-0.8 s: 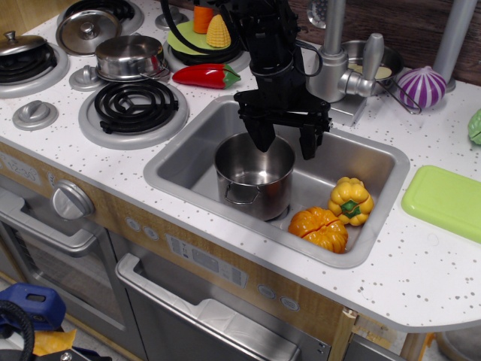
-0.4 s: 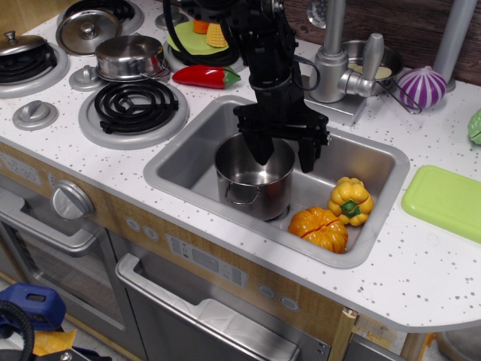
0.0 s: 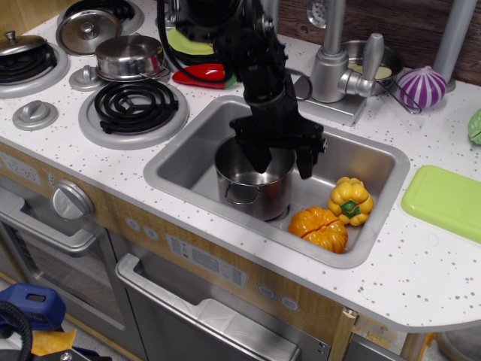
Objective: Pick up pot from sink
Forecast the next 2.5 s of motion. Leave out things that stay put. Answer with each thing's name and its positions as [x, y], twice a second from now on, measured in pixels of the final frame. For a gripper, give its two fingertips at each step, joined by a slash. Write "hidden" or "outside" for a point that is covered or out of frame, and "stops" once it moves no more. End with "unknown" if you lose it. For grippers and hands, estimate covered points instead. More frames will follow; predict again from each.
tall steel pot: [255, 176] [255, 176] [252, 170] [244, 156] [236, 141] [230, 129]
black gripper: [261, 172]/[304, 178] [265, 179]/[299, 184] [267, 176]/[292, 181] [265, 161]/[283, 165] [262, 145]/[274, 149] [260, 132]/[267, 136]

